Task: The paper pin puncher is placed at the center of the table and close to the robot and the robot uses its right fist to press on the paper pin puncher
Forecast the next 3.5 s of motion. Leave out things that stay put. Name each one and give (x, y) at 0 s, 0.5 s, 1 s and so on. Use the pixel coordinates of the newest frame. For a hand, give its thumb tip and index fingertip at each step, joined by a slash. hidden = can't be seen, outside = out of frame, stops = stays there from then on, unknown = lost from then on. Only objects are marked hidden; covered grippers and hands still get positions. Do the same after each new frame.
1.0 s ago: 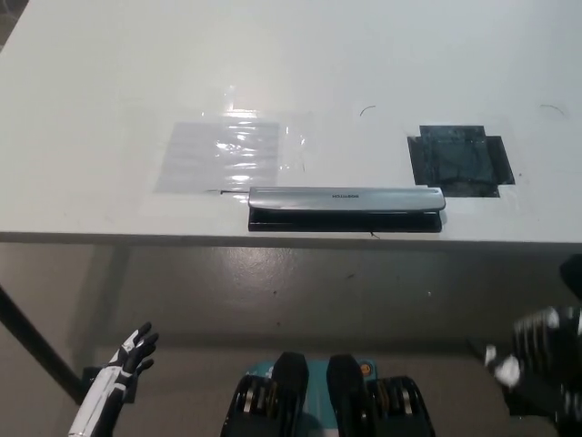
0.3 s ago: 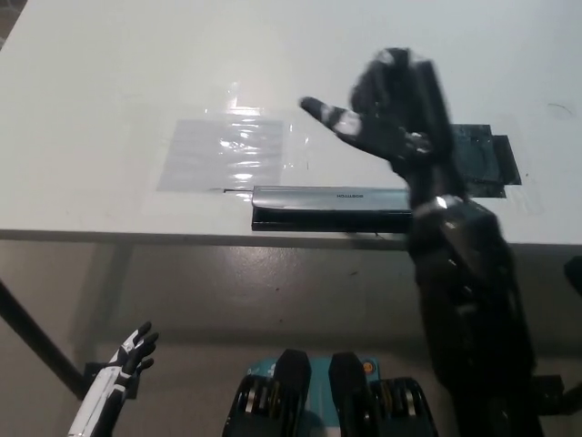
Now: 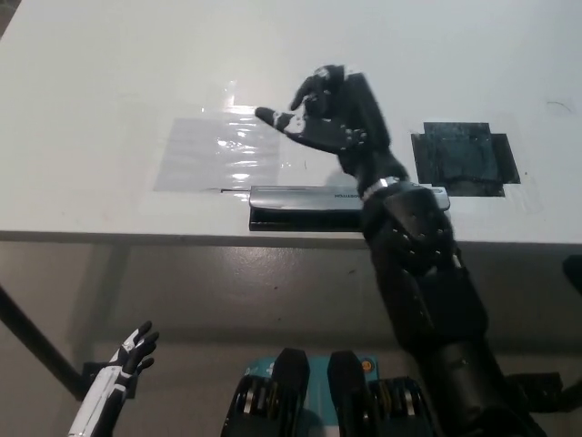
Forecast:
left robot hand: (150, 323)/(157, 334) (150, 321)/(158, 332) (152, 320)/(160, 330) (152, 325)/(160, 336) (151, 330)/(159, 342) (152, 334)/(161, 346) (152, 332)/(161, 343) (152, 324)/(160, 335)
right robot hand: (257, 112)/(292, 107) (253, 158)/(273, 143) (267, 171)/(288, 158) (266, 181)/(288, 168) (293, 168)/(320, 161) (371, 157)/(414, 166) (462, 263)/(506, 263) (467, 415)/(488, 389)

